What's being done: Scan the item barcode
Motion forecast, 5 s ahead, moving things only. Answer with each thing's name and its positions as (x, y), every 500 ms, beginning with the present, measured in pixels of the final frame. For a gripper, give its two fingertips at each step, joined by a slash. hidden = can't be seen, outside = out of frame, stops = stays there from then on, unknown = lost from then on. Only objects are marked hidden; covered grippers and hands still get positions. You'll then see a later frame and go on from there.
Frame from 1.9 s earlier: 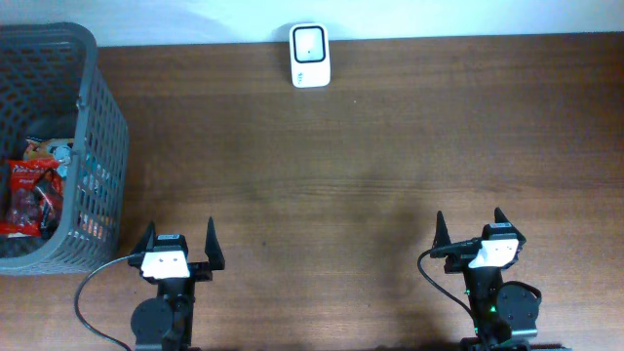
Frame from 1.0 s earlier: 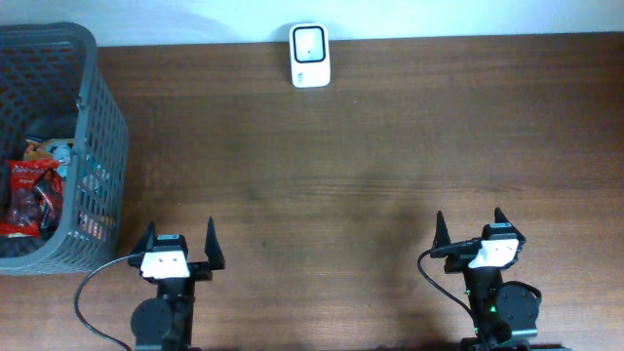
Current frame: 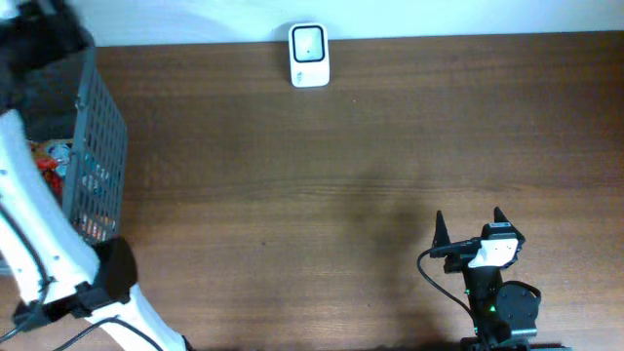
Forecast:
teal mouthwash bottle: (74, 168) (74, 168) (74, 168) (74, 169) (54, 104) (205, 58) (372, 97) (441, 147) (442, 148) (422, 132) (423, 132)
robot's left gripper: (28, 43)/(89, 17) outside/(29, 110) (56, 167)/(77, 140) (61, 168)/(83, 148) (43, 147)/(53, 139) (139, 25)/(148, 18) (376, 114)/(386, 115) (391, 139)/(412, 145) (418, 170)/(438, 175) (399, 152)/(414, 158) (404, 141)/(426, 147)

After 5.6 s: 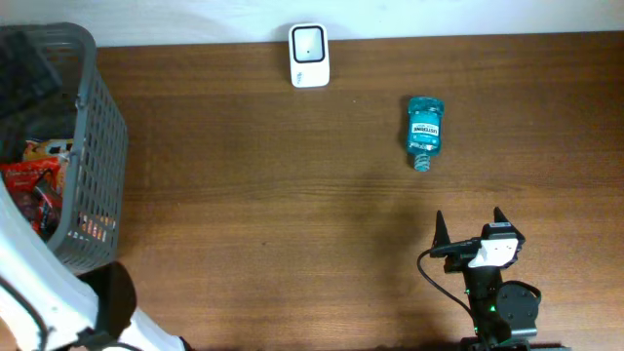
small black and red packet: (49, 200) (49, 200) (47, 200) (21, 103) (318, 116) (391, 145) (394, 152) stops
red snack bag: (25, 198) (25, 198) hidden (25, 200) (24, 201) (23, 201) hidden (23, 201) (23, 201) (23, 201) (160, 127)
robot's left gripper: outside/(54, 52) outside/(45, 175) (48, 208)/(62, 201) (5, 99)/(5, 99) (361, 96)/(361, 96) (381, 124)/(400, 125) outside (9, 196)/(41, 182) (15, 197)/(47, 188) (32, 200)/(45, 196) outside/(0, 95)

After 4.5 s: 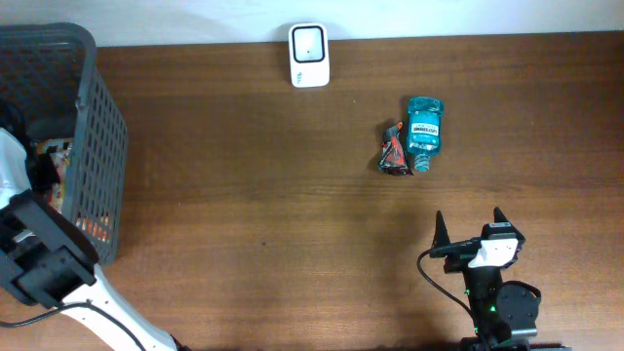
red snack bag: (23, 201) (160, 127) (297, 54) (375, 146) (368, 148) (363, 146) (363, 146) (363, 146) (365, 146) (372, 145) (372, 145)
yellow snack bag: (47, 185) (47, 185) (47, 185) (47, 185) (47, 185) (47, 185) (47, 185) (25, 133) (93, 117) (296, 153) (324, 158)
robot's left gripper: (32, 200)/(45, 196) outside/(0, 95) (293, 48)/(294, 48) (372, 132)/(373, 131) (378, 117)/(399, 113) outside/(33, 78) (28, 188)/(69, 175) (75, 179)/(75, 179) (117, 55)/(117, 55) (321, 149)/(325, 147) (171, 93)/(232, 82)

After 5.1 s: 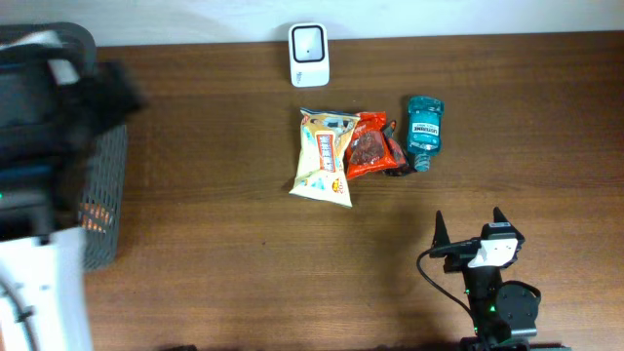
small orange pack: (92, 217) (92, 217) (92, 217) (92, 217) (174, 195) (262, 171) (284, 163) stops
robot's left gripper: (78, 104)/(136, 74) (41, 209)/(58, 165) (77, 208)/(90, 190) (90, 218)/(93, 214) (46, 64)/(48, 60) (283, 161)/(287, 161) (277, 140)/(301, 139) (172, 142)/(227, 123) stops
robot's right gripper: (441, 211)/(492, 207) (441, 211)/(492, 207) (441, 211)/(492, 207) (441, 211)/(492, 207) (441, 211)/(492, 207) (441, 211)/(492, 207) (441, 211)/(492, 207) (441, 211)/(492, 207) (436, 222)/(488, 186) (387, 101)/(427, 95) (398, 89)/(443, 95)

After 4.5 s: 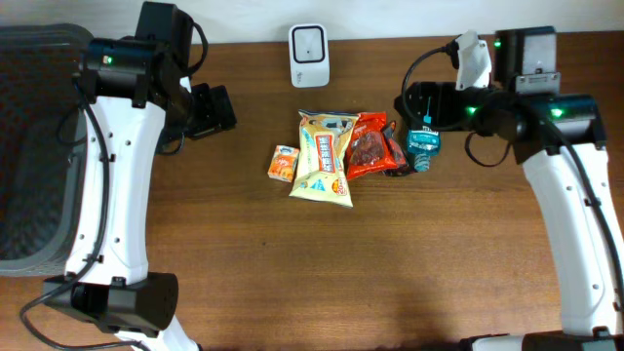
teal mouthwash bottle: (424, 132) (424, 132) (424, 132) (422, 130) (408, 119) (352, 112) (331, 84) (315, 43) (314, 42) (422, 96) (599, 180)
robot's right gripper: (393, 100)/(436, 99) (400, 87)/(445, 93) (408, 116)/(448, 122) (415, 128)/(441, 132) (403, 97)/(427, 102) (331, 107)/(331, 113) (326, 92)/(333, 98) (302, 31)/(326, 32) (299, 49)/(321, 49) (533, 29)/(559, 45) outside

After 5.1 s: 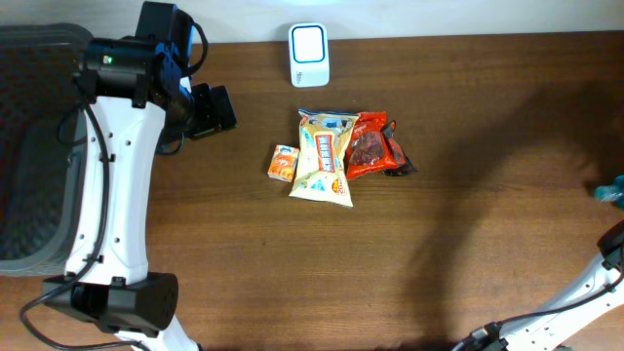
small black and red packet: (396, 152) (396, 152) (396, 152) (396, 152) (393, 155) (388, 160) stops
red snack bag: (371, 145) (371, 145) (371, 145) (370, 145) (362, 149) (347, 155) (335, 159) (340, 151) (346, 143) (344, 157) (337, 143)
yellow snack bag: (325, 158) (325, 158) (325, 157) (309, 161) (293, 166) (288, 166) stops
small orange pack: (284, 163) (284, 163) (284, 163) (269, 168) (254, 172) (249, 173) (245, 174) stops
robot's right gripper: outside (548, 71)/(568, 105) (311, 145)/(332, 142) (337, 113)/(350, 115) (350, 124)/(356, 124) (352, 138)/(371, 139) (329, 160)/(349, 159) (331, 159)/(351, 157) (344, 151)/(345, 151) (334, 163)/(368, 162) (339, 143)/(339, 143)

